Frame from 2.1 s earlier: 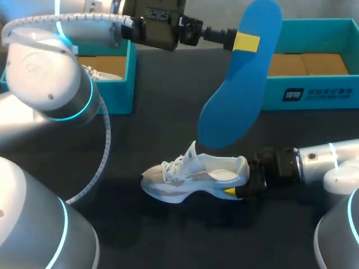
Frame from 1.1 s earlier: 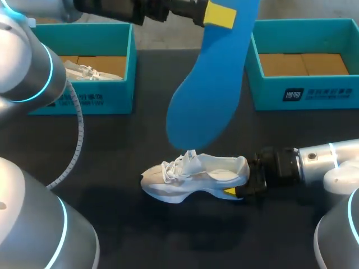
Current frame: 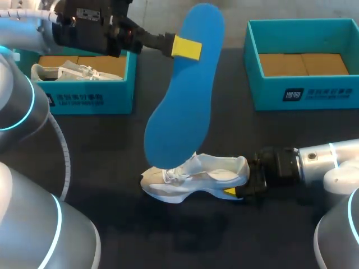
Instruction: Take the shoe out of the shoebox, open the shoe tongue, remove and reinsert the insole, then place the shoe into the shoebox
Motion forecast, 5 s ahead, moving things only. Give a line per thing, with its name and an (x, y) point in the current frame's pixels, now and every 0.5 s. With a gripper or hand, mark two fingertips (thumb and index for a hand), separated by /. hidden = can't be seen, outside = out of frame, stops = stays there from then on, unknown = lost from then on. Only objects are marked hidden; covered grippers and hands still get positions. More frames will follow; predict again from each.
blue and black insole: (184, 93) (179, 100) (173, 102) stops
robot's left gripper: (199, 52)/(199, 52) (194, 58)/(193, 58) (183, 62)/(182, 62) stops
robot's right gripper: (223, 190)/(223, 168) (223, 190)/(223, 168) (223, 190)/(223, 168) (223, 190)/(223, 168) (230, 189)/(229, 164) (244, 183)/(241, 157) (256, 176)/(252, 149) (251, 178)/(246, 150) (240, 178)/(235, 151) (233, 179)/(231, 152) (228, 179)/(226, 152)

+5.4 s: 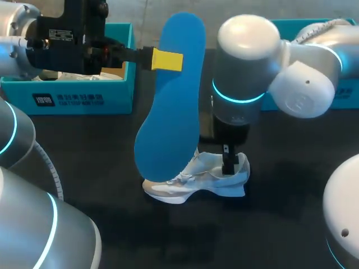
white sneaker: (198, 178) (198, 178) (198, 178) (198, 178) (198, 177) (197, 173) (195, 163) (196, 153) (199, 151) (199, 154) (199, 158)
robot's right gripper: (226, 173)/(225, 146) (225, 162)/(222, 135) (221, 164)/(218, 138) (220, 169)/(217, 144) (220, 169)/(219, 153) (219, 162)/(219, 160) (219, 152)/(220, 150) (221, 149)/(221, 148) (224, 153)/(226, 152) (217, 162)/(219, 161) (216, 171)/(218, 170)

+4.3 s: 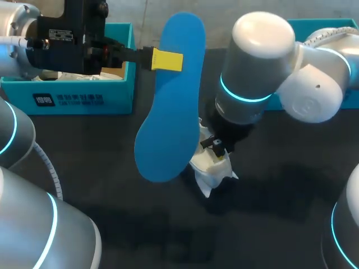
white sneaker: (199, 153) (199, 157) (199, 160) (199, 163) stops
robot's right gripper: (220, 158)/(221, 157) (215, 167)/(217, 167) (216, 171)/(217, 171) (215, 174)/(217, 174) (216, 177)/(217, 177) (215, 179)/(217, 179) (215, 179)/(216, 179) (209, 177)/(224, 179) (201, 167)/(229, 169) (210, 155)/(235, 156) (214, 152)/(237, 154)

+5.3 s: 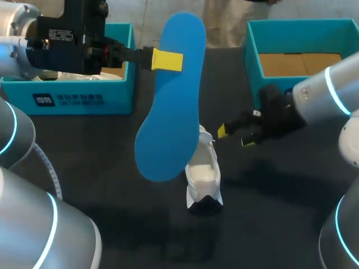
blue and black insole: (171, 103) (171, 103) (171, 103) (171, 103) (171, 103) (175, 82) (178, 68) (180, 65) (182, 62) (183, 58) (185, 62)
hand on the left: outside outside outside (134, 4)/(130, 16) outside outside outside outside outside (181, 42)/(175, 47) (181, 43)/(174, 50)
hand on the right: (268, 2)/(272, 4) outside outside (213, 7)/(217, 13) outside outside outside outside outside (230, 27)/(234, 31) (232, 28)/(236, 32)
robot's left gripper: (181, 63)/(181, 63) (181, 63)/(181, 63) (181, 63)/(181, 63) (181, 63)/(181, 63) (181, 63)/(181, 63) (179, 52)/(179, 52) (181, 31)/(181, 32) (182, 30)/(182, 32) (179, 46)/(179, 48) (182, 54)/(182, 56) (184, 62)/(184, 64)
robot's right gripper: (220, 135)/(241, 142) (235, 116)/(251, 129) (241, 108)/(253, 123) (240, 104)/(250, 124) (235, 96)/(242, 117) stops

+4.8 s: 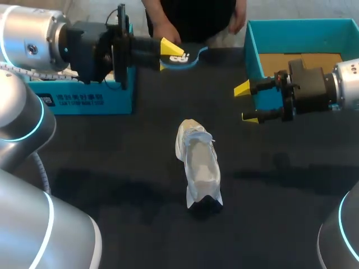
blue and black insole: (184, 56) (187, 70) (189, 81) (190, 88) (191, 95) stops
hand on the left: (180, 43)/(174, 49) (181, 44)/(175, 52) (182, 46)/(175, 54) (180, 49)/(175, 56) (179, 53)/(174, 58) (178, 53)/(173, 59) (177, 54)/(173, 59) (177, 54)/(173, 59) (179, 52)/(175, 58) (198, 23)/(194, 30) (212, 2)/(209, 8)
hand on the right: (230, 31)/(234, 34) (235, 25)/(237, 29) (236, 21)/(237, 25) (232, 21)/(234, 26) (227, 21)/(230, 26) (226, 24)/(230, 28) (226, 26)/(231, 31) (227, 26)/(232, 31) (235, 24)/(238, 28) outside outside
robot's left gripper: (182, 56)/(182, 58) (185, 76)/(185, 77) (190, 89)/(190, 90) (191, 101)/(191, 101) (190, 113)/(190, 113) (193, 114)/(193, 114) stops
robot's right gripper: (234, 94)/(242, 116) (234, 94)/(242, 116) (234, 94)/(242, 116) (234, 94)/(242, 116) (234, 94)/(242, 116) (234, 94)/(242, 116) (229, 82)/(236, 106) (220, 74)/(228, 100) (208, 71)/(216, 98) (192, 73)/(197, 89) (190, 76)/(193, 85)

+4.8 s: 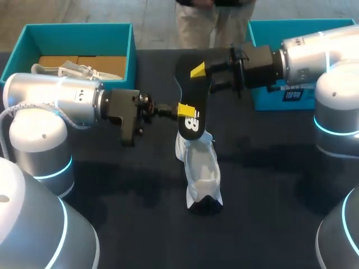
blue and black insole: (193, 95) (193, 95) (193, 94) (192, 94) (192, 94) (192, 95) (191, 100) (190, 105) (189, 110) (187, 113) (187, 113)
robot's left gripper: (194, 113)/(194, 114) (194, 113)/(194, 114) (194, 113)/(194, 114) (194, 113)/(194, 114) (192, 110)/(191, 115) (180, 102)/(175, 116) (165, 82)/(152, 97) (165, 76)/(145, 86) (170, 69)/(145, 81) (184, 57)/(151, 71) (197, 47)/(161, 57)
robot's right gripper: (191, 76)/(194, 85) (192, 74)/(194, 83) (197, 76)/(198, 79) (197, 77)/(197, 78) (196, 77)/(196, 79) (197, 80)/(197, 82) (196, 86)/(197, 88) (195, 89)/(195, 90) (194, 95)/(194, 97) (192, 99)/(192, 100) (192, 99)/(192, 100)

